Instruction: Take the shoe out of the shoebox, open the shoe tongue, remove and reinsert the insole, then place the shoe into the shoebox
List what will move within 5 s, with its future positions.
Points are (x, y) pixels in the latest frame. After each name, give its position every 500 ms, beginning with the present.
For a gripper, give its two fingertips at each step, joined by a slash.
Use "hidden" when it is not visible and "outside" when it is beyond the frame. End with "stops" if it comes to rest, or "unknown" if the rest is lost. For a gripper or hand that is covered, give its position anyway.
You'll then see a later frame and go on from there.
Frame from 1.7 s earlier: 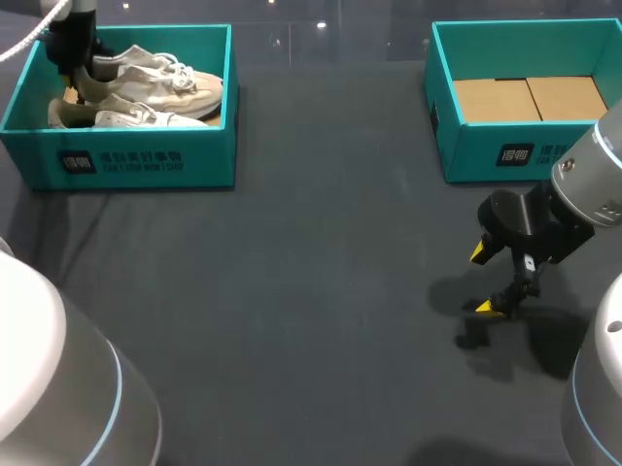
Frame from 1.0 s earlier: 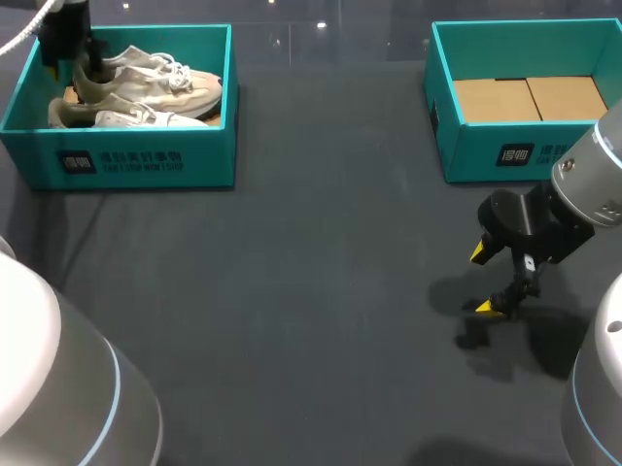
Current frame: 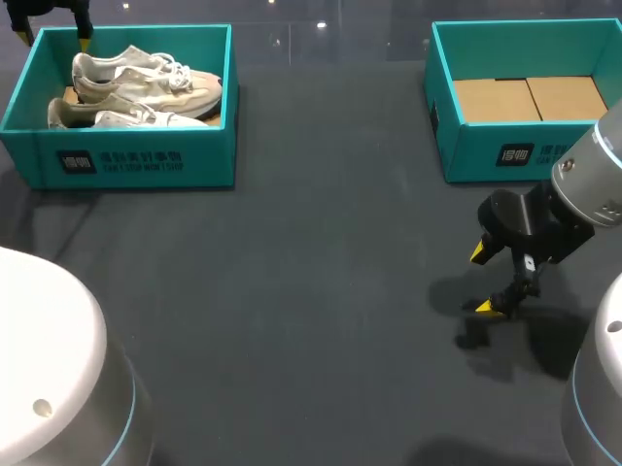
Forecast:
white sneaker with black logo: (128, 124) (128, 124) (128, 124) (128, 124) (128, 124) (128, 124) (128, 124) (128, 124) (128, 123) (128, 122) (121, 111)
robot's left gripper: (80, 49)/(32, 43) (65, 70)/(14, 65) (63, 93)/(13, 88) (70, 100)/(24, 95) (72, 111)/(30, 106) (75, 121)/(36, 116) (76, 129)/(41, 126) (75, 132)/(40, 130) (67, 137)/(49, 136) (59, 135)/(50, 134) (51, 125)/(42, 125)

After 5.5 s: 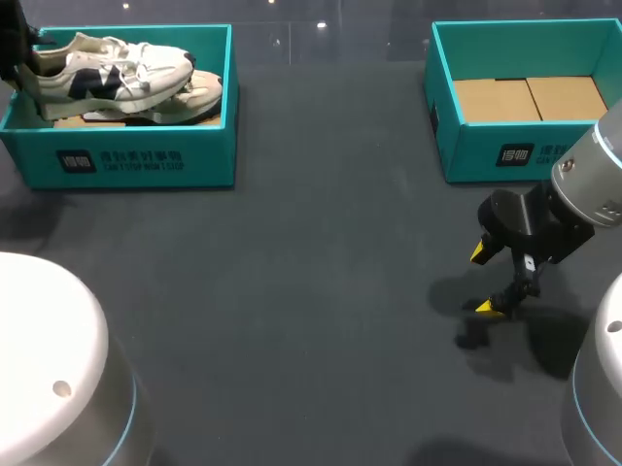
white sneaker with black logo: (105, 80) (95, 50) (105, 67) (115, 83) (116, 93) (168, 149) (219, 218) (233, 221) (283, 260) (322, 287) (342, 297)
robot's left gripper: (30, 88)/(21, 89) (8, 55)/outside outside (17, 77)/(5, 76) (14, 86)/(2, 85) (67, 147)/(54, 146) (113, 203)/(101, 202) (118, 211)/(106, 209) (185, 255)/(174, 253) (226, 268)/(215, 266) (250, 277)/(240, 276)

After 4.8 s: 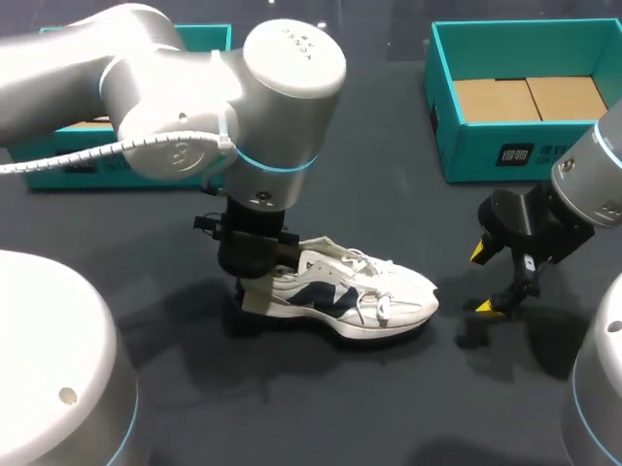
white sneaker with black logo: (336, 291) (351, 307) (352, 312) (354, 317) stops
robot's left gripper: (240, 272)/(230, 271) (257, 287)/(247, 286) (261, 294)/(251, 293) (263, 300)/(254, 299) (281, 297)/(247, 292) (288, 274)/(229, 277) (245, 250)/(182, 268) (227, 247)/(167, 274) (206, 240)/(164, 281) (189, 255)/(165, 298) (177, 282)/(154, 327)

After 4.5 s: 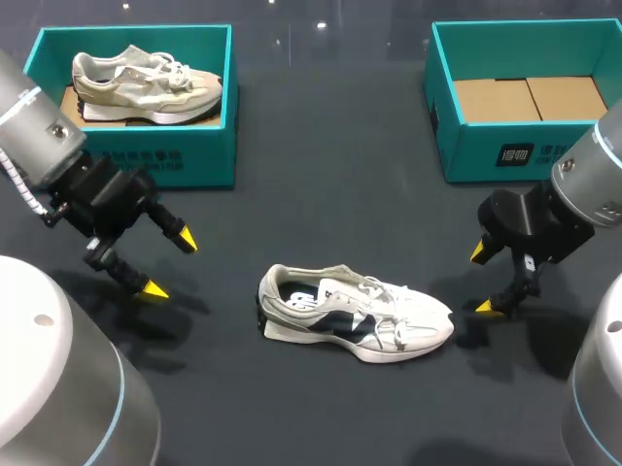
robot's left gripper: (189, 255)/(165, 298) (177, 282)/(154, 327) (176, 283)/(154, 325) (194, 284)/(177, 325) (225, 280)/(211, 320) (232, 282)/(219, 322) (255, 279)/(245, 320) (266, 279)/(257, 319) (278, 283)/(268, 324) (286, 284)/(278, 325) (292, 284)/(283, 325)

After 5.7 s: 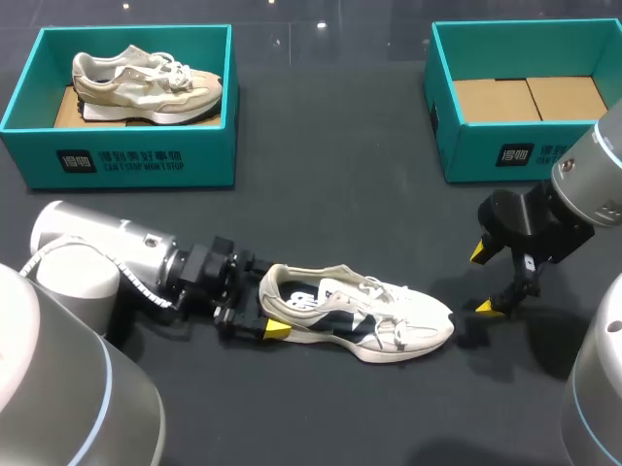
robot's right gripper: (481, 313)/(476, 267) (481, 313)/(476, 267) (481, 313)/(476, 267) (481, 313)/(476, 267) (481, 313)/(476, 267) (456, 308)/(458, 264) (392, 269)/(422, 232) (358, 267)/(412, 244) (349, 265)/(409, 252) (334, 272)/(394, 263) (330, 271)/(389, 261)

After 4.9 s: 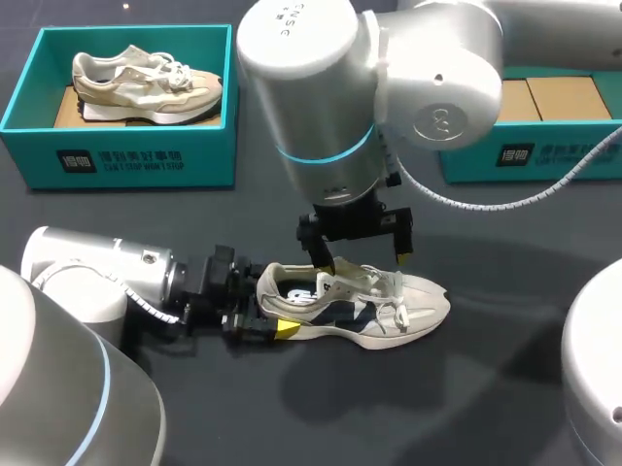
robot's right gripper: (334, 271)/(393, 262) (312, 273)/(369, 263) (304, 284)/(357, 272) (306, 294)/(357, 278) (312, 300)/(362, 282) (324, 299)/(372, 283) (346, 292)/(382, 280) (358, 278)/(391, 271) (350, 287)/(376, 282) (352, 286)/(377, 281) (373, 278)/(376, 278)

